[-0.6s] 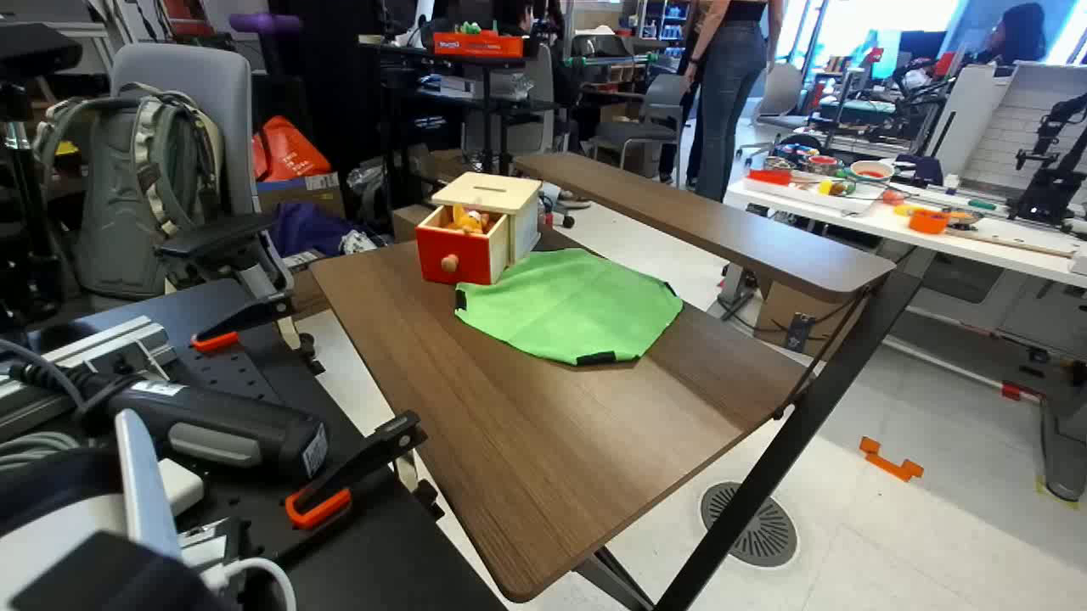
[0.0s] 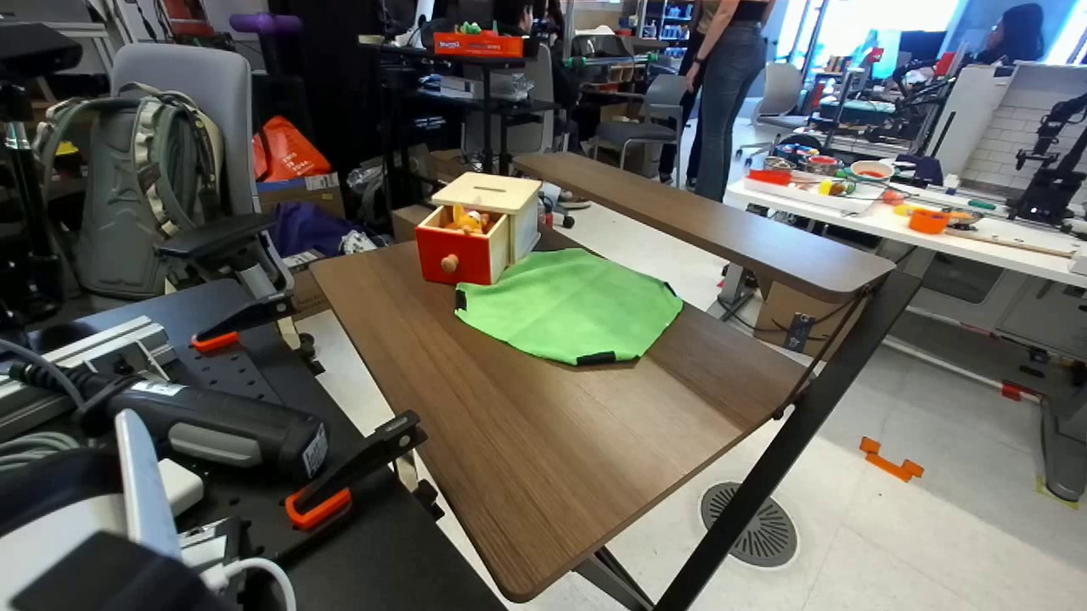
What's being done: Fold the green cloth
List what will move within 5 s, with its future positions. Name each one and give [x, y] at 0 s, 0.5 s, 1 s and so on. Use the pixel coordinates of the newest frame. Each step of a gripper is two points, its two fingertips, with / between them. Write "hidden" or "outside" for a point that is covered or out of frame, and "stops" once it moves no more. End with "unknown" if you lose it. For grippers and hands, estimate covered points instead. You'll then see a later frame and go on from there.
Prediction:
green cloth: [569, 305] [569, 305] [569, 305] [569, 305] [569, 305] [569, 305] [569, 305] [573, 311] [577, 318] stops
gripper: outside outside [546, 46]/[513, 31] [613, 187]/[585, 154] [639, 285]/[615, 243] [645, 343]/[622, 300] [638, 387]/[615, 344] [635, 383]/[619, 354] [633, 371]/[630, 368] [637, 383]/[636, 382] [636, 346]/[636, 345]

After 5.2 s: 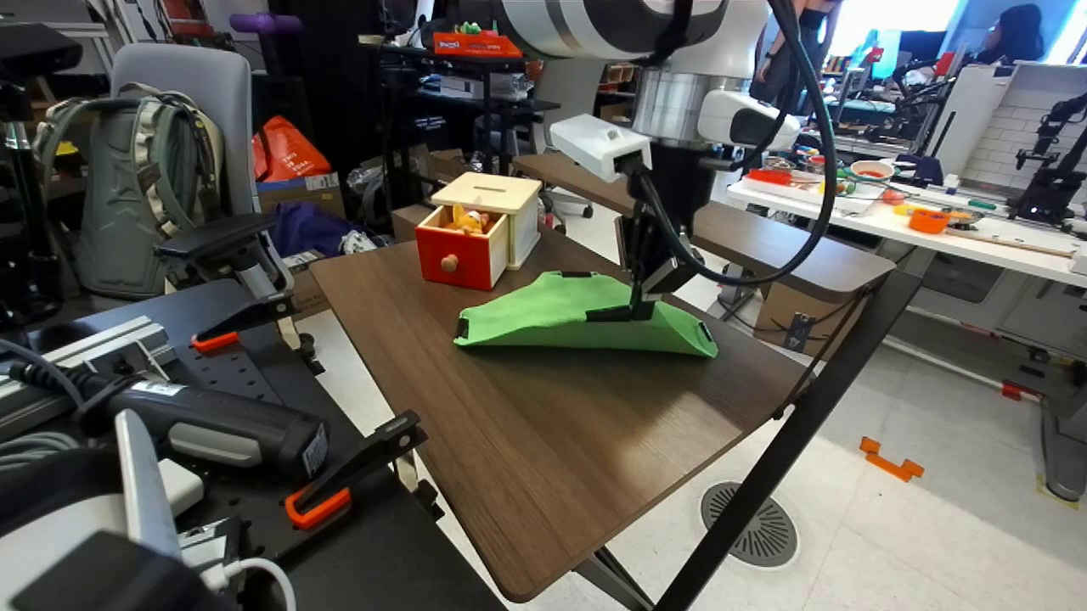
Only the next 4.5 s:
gripper: [640, 320]/[639, 319] [627, 281]/[626, 281] [606, 279]/[605, 278] [609, 287]/[608, 287] [619, 297]/[619, 296] [623, 313]/[623, 312] [627, 316]/[625, 313] [638, 322]/[619, 300] [648, 313]/[615, 281] [646, 264]/[601, 234]

